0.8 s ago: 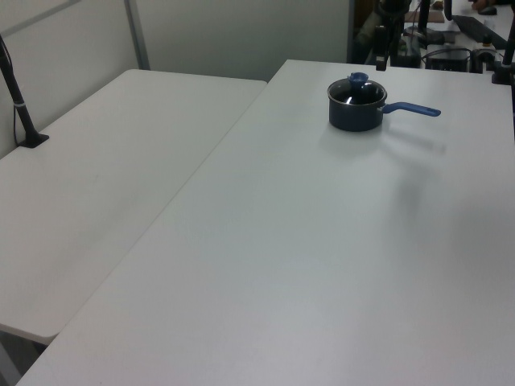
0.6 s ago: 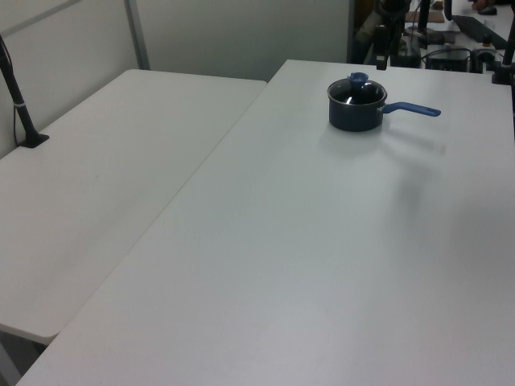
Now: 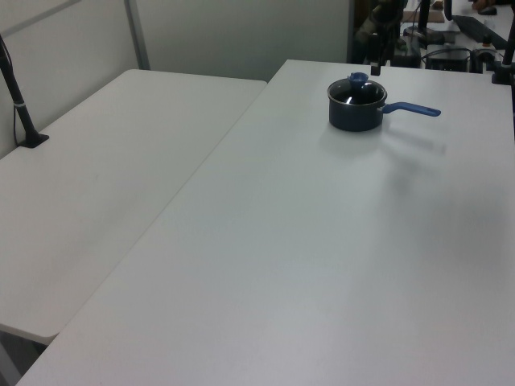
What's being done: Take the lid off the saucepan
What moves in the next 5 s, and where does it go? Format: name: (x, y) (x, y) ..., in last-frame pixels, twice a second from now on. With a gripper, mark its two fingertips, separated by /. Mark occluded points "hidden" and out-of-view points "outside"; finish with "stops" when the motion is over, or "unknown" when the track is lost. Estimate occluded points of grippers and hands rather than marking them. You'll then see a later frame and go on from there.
glass lid with blue knob: (357, 90) (357, 90) (357, 90) (357, 90) (357, 90) (357, 90) (357, 90) (357, 90) (357, 88) (353, 82) (348, 76)
gripper: (388, 61)/(376, 76) (382, 50)/(368, 64) (381, 36)/(363, 49) (375, 55)/(357, 67) (373, 63)/(355, 76) (372, 67)/(354, 80) (366, 76)/(349, 90) (363, 77)/(349, 89) (362, 78)/(351, 87) (362, 67)/(351, 76) (352, 59)/(342, 68)

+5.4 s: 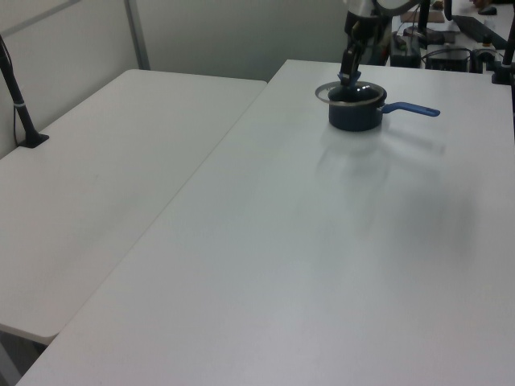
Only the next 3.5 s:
glass lid with blue knob: (349, 91) (361, 128) (364, 150) (360, 173) (358, 181) stops
gripper: (352, 75)/(345, 86) (362, 111)/(357, 125) (364, 132)/(359, 148) (363, 156)/(356, 173) (362, 161)/(353, 180) (367, 140)/(353, 162) (377, 80)/(360, 96) (379, 75)/(362, 90)

